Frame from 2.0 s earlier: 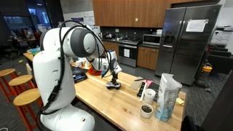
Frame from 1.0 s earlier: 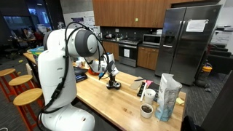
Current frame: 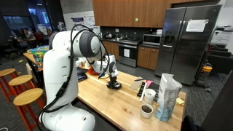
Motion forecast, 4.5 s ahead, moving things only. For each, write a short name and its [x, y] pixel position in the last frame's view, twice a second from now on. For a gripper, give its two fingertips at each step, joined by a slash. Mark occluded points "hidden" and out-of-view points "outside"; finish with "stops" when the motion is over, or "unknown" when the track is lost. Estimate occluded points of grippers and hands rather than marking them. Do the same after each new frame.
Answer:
gripper: [113, 88]/[115, 84] [111, 88]/[114, 85] [112, 88]/[116, 85] [111, 89]/[116, 85] [111, 90]/[117, 86] [112, 88]/[117, 84] [111, 83]/[117, 78] [108, 81]/[115, 76] [103, 83]/[110, 78] [98, 86]/[107, 81]

